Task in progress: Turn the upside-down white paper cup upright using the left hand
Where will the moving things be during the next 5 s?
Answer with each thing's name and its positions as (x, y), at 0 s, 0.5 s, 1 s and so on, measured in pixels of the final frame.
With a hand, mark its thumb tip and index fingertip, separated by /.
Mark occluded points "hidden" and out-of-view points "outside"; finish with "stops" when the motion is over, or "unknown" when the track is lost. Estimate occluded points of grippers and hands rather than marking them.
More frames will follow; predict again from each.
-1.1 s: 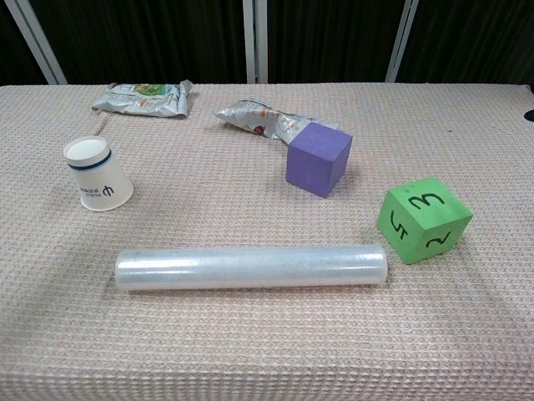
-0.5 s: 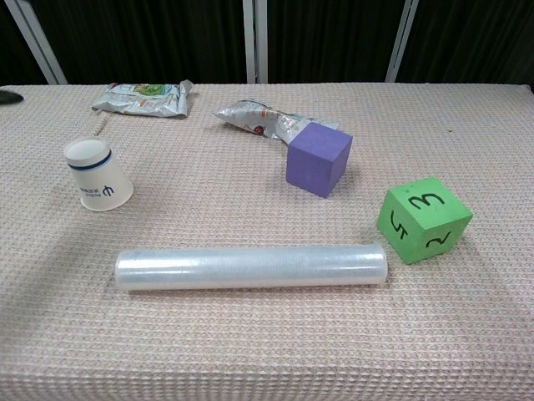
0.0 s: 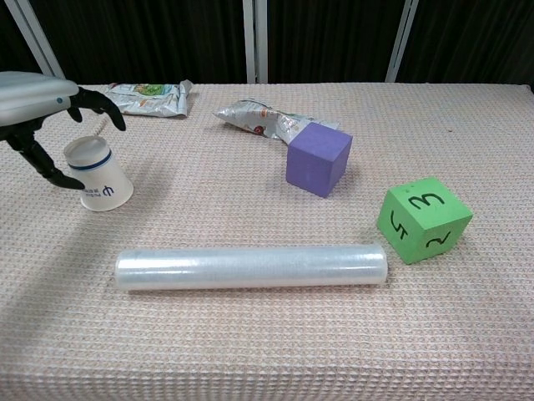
white paper cup: (98, 175) (99, 171) (106, 159) (116, 152) (83, 165) (74, 168) (78, 167) (90, 160) (88, 142) (89, 134) (85, 146)
left robot hand: (84, 187)/(124, 129) (97, 178)/(119, 136) (107, 159)/(106, 127) (109, 151)/(110, 117) (77, 178)/(105, 122) (60, 172)/(105, 111) (32, 170)/(88, 119) (83, 190)/(122, 145) (94, 159)/(102, 124) (95, 132)/(86, 98) (75, 150)/(67, 97)

